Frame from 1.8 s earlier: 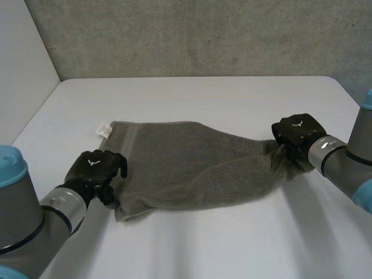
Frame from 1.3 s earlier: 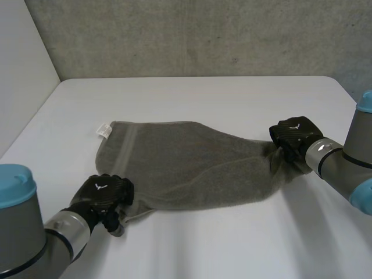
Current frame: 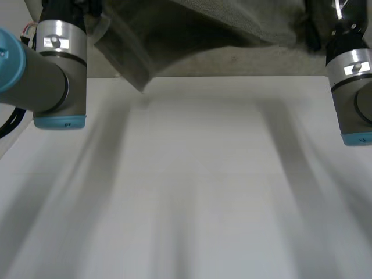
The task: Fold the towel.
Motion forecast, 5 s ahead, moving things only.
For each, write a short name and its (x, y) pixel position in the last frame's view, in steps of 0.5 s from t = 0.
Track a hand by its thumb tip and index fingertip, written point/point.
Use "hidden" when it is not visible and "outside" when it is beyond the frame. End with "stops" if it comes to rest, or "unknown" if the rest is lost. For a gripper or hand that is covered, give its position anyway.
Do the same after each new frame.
grey towel: (186, 23) (203, 132) (202, 159) (197, 153) (196, 151) (195, 150) (194, 148) (194, 148) stops
left hand: (95, 13)/(98, 5) (107, 117)/(114, 99) (123, 136)/(129, 118) (120, 122)/(125, 104) (118, 118)/(121, 101) (117, 118)/(120, 101) (116, 116)/(120, 99) (115, 118)/(118, 102) (115, 120)/(118, 104) (116, 123)/(119, 106) (117, 126)/(121, 109)
right hand: (314, 47)/(308, 26) (286, 147)/(269, 136) (278, 161)/(269, 140) (300, 157)/(285, 132) (297, 163)/(279, 142) (287, 167)/(267, 149) (275, 155)/(261, 130) (287, 172)/(269, 151) (285, 168)/(268, 148) (279, 159)/(267, 139) (279, 152)/(269, 135)

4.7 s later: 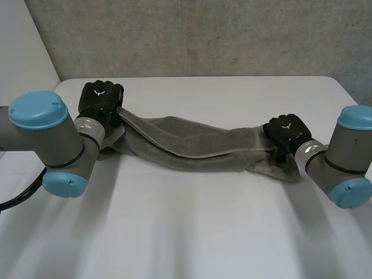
grey towel: (196, 146) (197, 132) (202, 61) (198, 142) (191, 164) (189, 162) (191, 152) (187, 135) (183, 118) (192, 133) (206, 70)
left hand: (116, 124)/(120, 108) (114, 106)/(117, 92) (96, 6)/(99, 0) (96, 162)/(108, 141) (108, 185)/(119, 167) (119, 183)/(133, 161) (100, 151)/(109, 127) (75, 112)/(85, 85) (50, 74)/(61, 44) (112, 87)/(119, 61) (98, 63)/(106, 40)
right hand: (279, 157)/(269, 138) (287, 127)/(277, 112) (328, 12)/(321, 3) (314, 155)/(302, 142) (305, 186)/(293, 175) (305, 187)/(293, 176) (309, 175)/(297, 164) (333, 114)/(322, 102) (357, 53)/(347, 41) (298, 74)/(288, 59) (309, 55)/(297, 35)

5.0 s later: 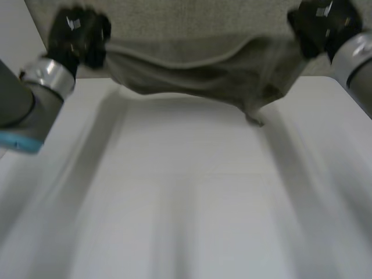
grey towel: (206, 70) (214, 117) (211, 142) (211, 128) (206, 103) (201, 142) (203, 158) stops
left hand: (98, 63)/(106, 40) (86, 125)/(97, 102) (89, 131)/(101, 107) (98, 97)/(108, 75) (89, 83)/(98, 60) (92, 150)/(104, 129) (109, 148)/(122, 126) (113, 148)/(138, 107) (107, 141)/(131, 95) (108, 156)/(129, 107) (113, 162)/(133, 113)
right hand: (309, 55)/(297, 35) (350, 83)/(337, 66) (350, 100)/(336, 86) (339, 77)/(327, 63) (339, 67)/(330, 49) (332, 135)/(319, 120) (321, 135)/(310, 125) (308, 136)/(294, 105) (314, 140)/(297, 96) (311, 167)/(295, 135) (319, 173)/(307, 154)

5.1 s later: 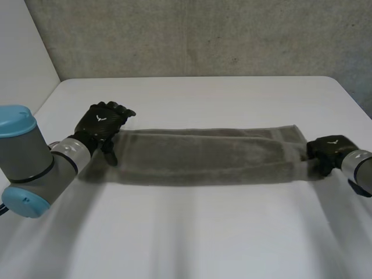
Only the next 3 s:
grey towel: (202, 156) (235, 159) (212, 163) (216, 164) (220, 164) (208, 169) (201, 171)
left hand: (114, 163)/(134, 114) (107, 151)/(128, 98) (128, 154)/(151, 100) (141, 160)/(164, 106) (154, 167)/(177, 112) (146, 153)/(164, 95) (141, 145)/(156, 85)
right hand: (321, 173)/(310, 157) (314, 106)/(302, 84) (196, 170)/(166, 128) (243, 175)/(221, 142) (291, 180)/(276, 157) (229, 188)/(203, 154) (192, 193)/(159, 153)

